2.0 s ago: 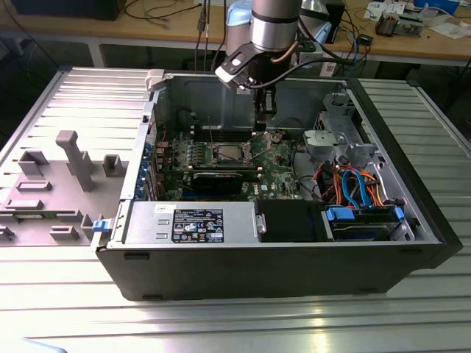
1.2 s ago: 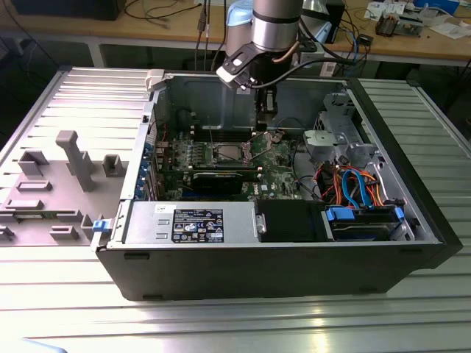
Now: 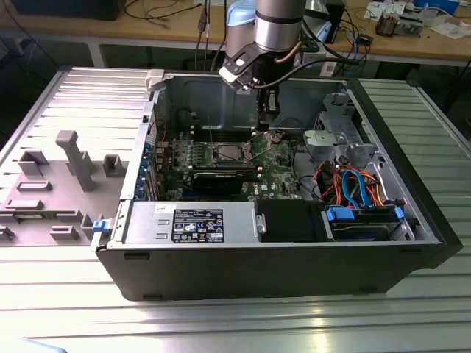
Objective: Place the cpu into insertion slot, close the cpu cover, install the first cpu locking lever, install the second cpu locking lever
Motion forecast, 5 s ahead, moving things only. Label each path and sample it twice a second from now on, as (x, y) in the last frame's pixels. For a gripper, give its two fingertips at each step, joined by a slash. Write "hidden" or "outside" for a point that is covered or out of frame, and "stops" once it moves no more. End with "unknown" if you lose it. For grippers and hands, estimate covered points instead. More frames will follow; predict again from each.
gripper: (262, 129)/(262, 129) (262, 129)/(262, 129) (262, 129)/(262, 129) (264, 130)/(264, 130) (265, 131)/(265, 130) (271, 132)/(271, 132) (277, 134)/(277, 133) (282, 136)/(282, 136) (280, 139)/(280, 139) (275, 139)/(275, 139) (271, 139)/(271, 139)

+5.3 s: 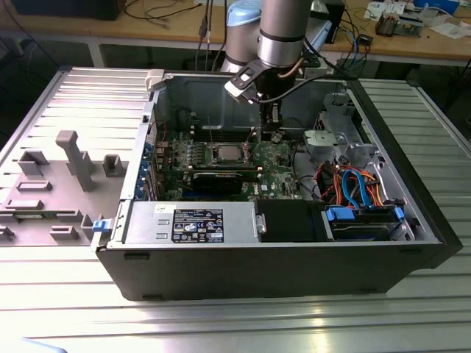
metal CPU socket cover: (252, 143) (251, 143) (251, 143) (250, 143) (249, 143) (249, 143) (248, 143) (246, 143) (242, 144) (238, 144) (235, 147)
gripper: (265, 139)/(265, 139) (263, 139)/(263, 139) (263, 139)/(263, 139) (262, 139)/(262, 139) (261, 139)/(261, 139) (260, 139)/(260, 138) (259, 139)/(259, 138) (257, 139)/(257, 138) (255, 139)/(255, 138) (253, 139)/(253, 138) (250, 138)/(250, 138)

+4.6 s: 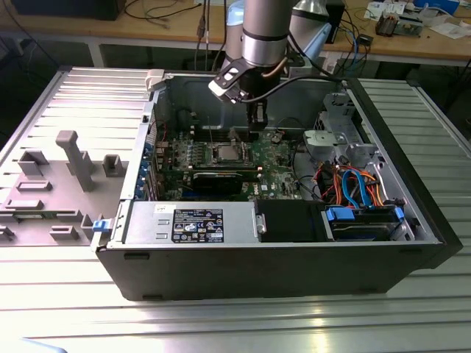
metal CPU socket cover: (238, 144) (234, 147) (231, 150) stops
gripper: (252, 139)/(252, 138) (249, 138)/(249, 138) (248, 138)/(248, 138) (247, 138)/(247, 138) (238, 139)/(238, 139) (232, 139)/(232, 139) (232, 139)/(231, 139) (231, 139)/(231, 139) (229, 139)/(229, 139) (223, 139)/(223, 139) (220, 141)/(220, 141)

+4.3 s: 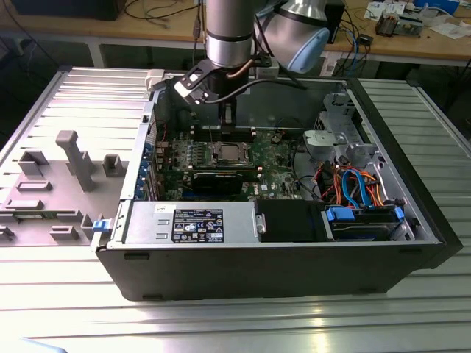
gripper: (225, 139)/(225, 139) (221, 140)/(221, 140) (219, 143)/(219, 143) (219, 146)/(219, 146) (219, 148)/(219, 148) (219, 151)/(219, 151) (219, 152)/(219, 152) (220, 150)/(220, 150) (228, 150)/(228, 150) stops

